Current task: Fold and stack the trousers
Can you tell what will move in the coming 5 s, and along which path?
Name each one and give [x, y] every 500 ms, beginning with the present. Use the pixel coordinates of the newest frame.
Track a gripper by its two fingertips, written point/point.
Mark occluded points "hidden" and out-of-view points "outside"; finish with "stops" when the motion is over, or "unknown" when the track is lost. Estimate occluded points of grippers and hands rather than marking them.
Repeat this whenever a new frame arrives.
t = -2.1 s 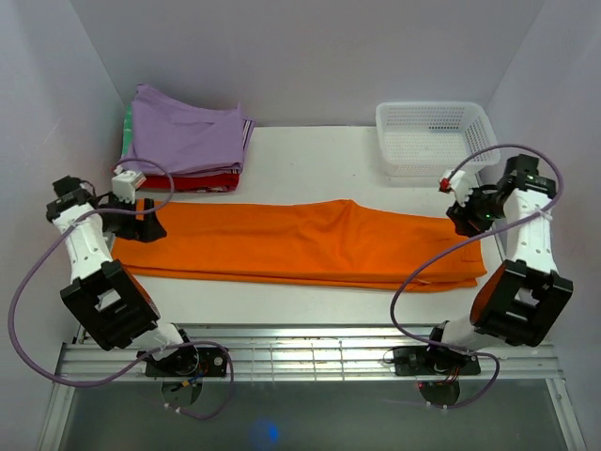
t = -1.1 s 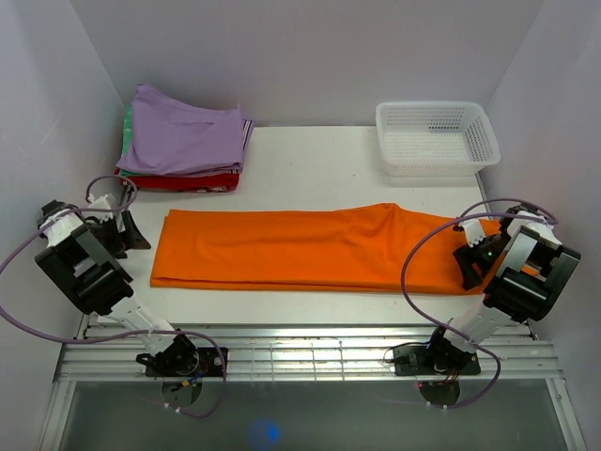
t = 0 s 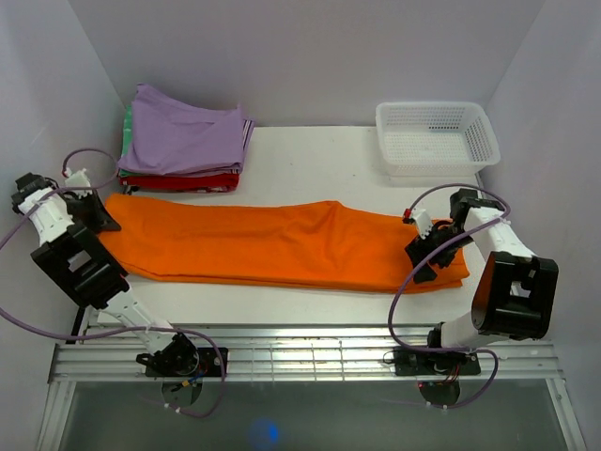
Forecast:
orange trousers: [280, 244] [309, 244] [328, 247] [328, 245] [328, 245] [328, 245] [328, 245] [328, 247] [327, 251] [311, 246] [275, 236]
robot's left gripper: [121, 227]/[121, 227] [239, 212]/[239, 212] [307, 242]/[308, 242] [279, 214]/[302, 219] [189, 246]/[205, 239] [197, 256]/[212, 249] [198, 258]/[213, 250] [198, 257]/[214, 248] [216, 256]/[222, 250] [192, 240]/[192, 240] [188, 208]/[188, 208]
robot's right gripper: [416, 281]/[430, 264] [434, 256]/[453, 245] [445, 263]/[464, 254] [444, 257]/[463, 247] [367, 240]/[379, 226] [317, 262]/[332, 252] [316, 266]/[320, 265] [317, 272]/[318, 272] [320, 277]/[331, 272] [414, 230]/[437, 227] [402, 248]/[418, 253]

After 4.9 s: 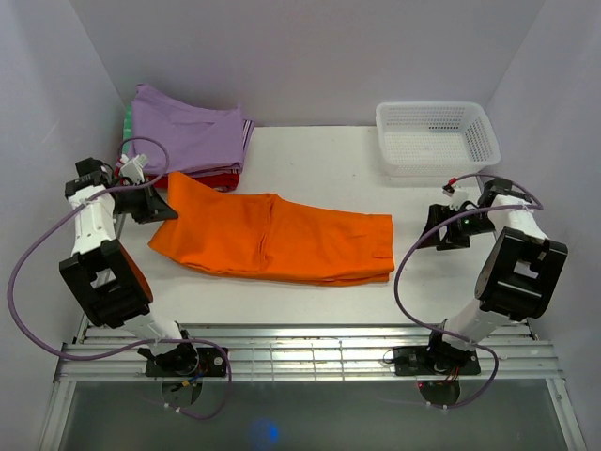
orange trousers: [269, 236] [292, 236] [316, 239] [326, 246] [330, 244] [330, 241] stops
robot's left gripper: [178, 215]/[178, 215] [234, 196]/[234, 196] [326, 214]/[326, 214] [360, 241]/[360, 241] [373, 241]/[377, 240] [334, 212]/[357, 214] [260, 237]/[283, 234] [260, 247]/[279, 241] [302, 228]/[315, 240] [330, 216]/[348, 233] [370, 228]/[393, 237]
robot's right gripper: [416, 246]/[435, 248] [380, 248]/[389, 251] [377, 246]/[377, 246] [376, 248]/[376, 248] [375, 250]/[376, 250] [423, 221]/[437, 222] [376, 238]/[392, 236] [373, 247]/[380, 248] [375, 232]/[375, 232] [380, 236]/[392, 239] [393, 250]/[403, 255]

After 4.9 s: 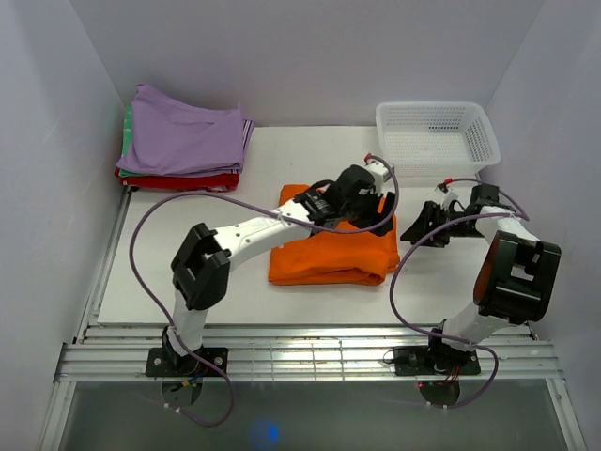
robot's left gripper: [368, 215]/[390, 226] [368, 237]/[384, 244] [378, 238]/[378, 238] [384, 225]/[384, 225] [347, 204]/[374, 211] [286, 218]/[292, 214] [287, 257]/[294, 246] [299, 185]/[304, 187] [302, 201]/[310, 196] [228, 140]/[248, 137] [217, 236]/[234, 223]
robot's right gripper: [400, 238]/[410, 242] [387, 252]/[391, 254] [384, 255]/[384, 255] [381, 258]/[381, 258] [399, 235]/[414, 237] [350, 248]/[354, 247] [357, 270]/[365, 276] [364, 210]/[371, 208] [362, 215]/[371, 215] [327, 210]/[339, 190] [306, 283]/[310, 259]

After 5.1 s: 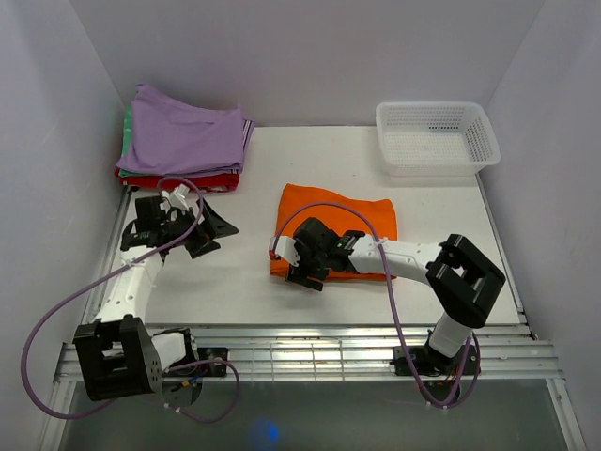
orange trousers: [334, 236] [333, 235] [328, 241] [331, 241] [334, 240] [306, 173] [293, 145] [306, 148] [327, 161] [309, 135] [286, 122]
robot's left gripper: [220, 244]/[236, 230] [243, 259]/[260, 242] [279, 254]/[293, 237] [297, 253]/[302, 244] [303, 239]/[305, 237] [291, 155]/[294, 156] [271, 132]/[274, 134] [286, 118]/[290, 120] [314, 142]/[318, 144] [284, 109]/[289, 111] [257, 95]/[261, 96]
robot's right gripper: [306, 283]/[310, 260] [305, 264]/[305, 262] [298, 269]/[299, 266] [302, 269]/[303, 266] [309, 272]/[319, 244] [363, 238]/[382, 216] [364, 231]/[383, 209] [367, 231]/[385, 209] [369, 229]/[388, 206] stops

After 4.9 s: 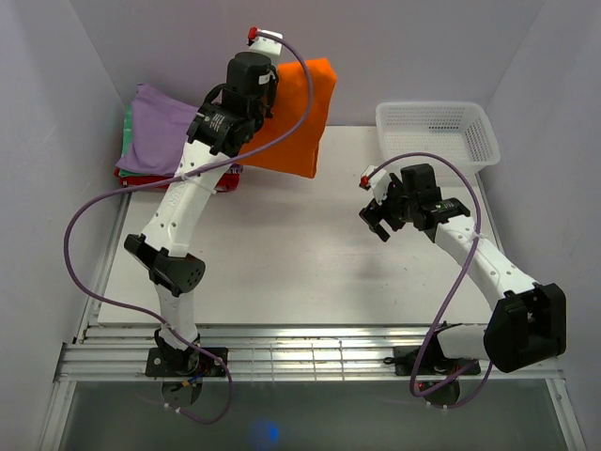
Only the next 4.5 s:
orange trousers: [285, 120] [297, 134] [292, 154] [252, 110] [176, 123] stops
robot's left gripper: [254, 93]/[259, 94] [266, 109]/[270, 110] [260, 134]/[265, 133] [205, 100]/[208, 98] [152, 150]/[155, 146] [113, 137]/[139, 130] [124, 124]/[141, 124] [129, 156]/[146, 154] [118, 139]/[151, 142] unknown
robot's right gripper: [371, 228]/[389, 205] [371, 228]/[389, 204] [373, 230]/[390, 206] [374, 227]/[392, 204] [374, 232]/[391, 209] [373, 231]/[390, 208] [372, 232]/[388, 208] [375, 230]/[392, 206] [402, 221]/[425, 205] unknown

